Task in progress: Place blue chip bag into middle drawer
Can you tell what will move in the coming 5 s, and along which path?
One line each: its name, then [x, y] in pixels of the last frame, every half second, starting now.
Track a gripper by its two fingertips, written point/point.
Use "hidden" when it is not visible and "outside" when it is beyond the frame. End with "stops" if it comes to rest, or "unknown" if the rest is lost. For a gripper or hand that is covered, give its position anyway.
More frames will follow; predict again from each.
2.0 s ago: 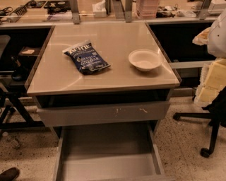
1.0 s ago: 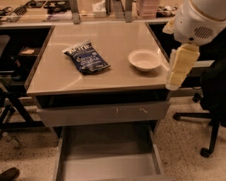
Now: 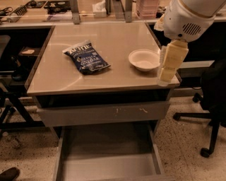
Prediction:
robot gripper with yellow fingers: [163, 84]/[155, 27] [148, 76]/[142, 20] [121, 62]/[114, 11] [105, 56]/[98, 9] [103, 55]/[96, 11] [102, 57]/[95, 17] [101, 59]/[94, 22] [102, 62]/[95, 27] [100, 65]/[93, 33] [97, 69]/[90, 39] [95, 73]/[90, 43]

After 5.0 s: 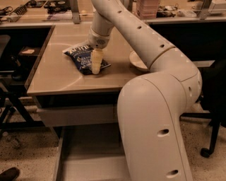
blue chip bag: [86, 58] [86, 58] [86, 57] [85, 56] [87, 54] [90, 54] [94, 59] [96, 72] [99, 85] [101, 92] [107, 111]
robot gripper with yellow fingers: [95, 73]/[90, 43] [94, 71]/[89, 49] [93, 69]/[90, 56] [92, 66]/[91, 59] [93, 65]/[92, 57] [95, 65]/[94, 57] [99, 71]/[98, 63] [101, 85]/[100, 77] [102, 100]/[102, 91] [104, 107]/[104, 98] [109, 129]/[108, 119]

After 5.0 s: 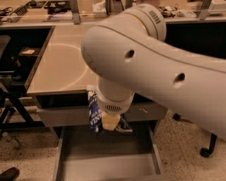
blue chip bag: [107, 111] [107, 116] [108, 126] [109, 138] [111, 142] [111, 149] [112, 153] [110, 152] [106, 150] [103, 150] [102, 150]
robot gripper with yellow fingers: [109, 129]/[108, 119] [108, 134]/[108, 124] [109, 144]/[109, 134] [110, 154]/[110, 146] [112, 157]/[112, 149] [111, 164]/[112, 156] [111, 166]/[112, 159] [109, 165]/[110, 158] [105, 162]/[106, 156] [102, 161]/[103, 155] [101, 161]/[102, 156]

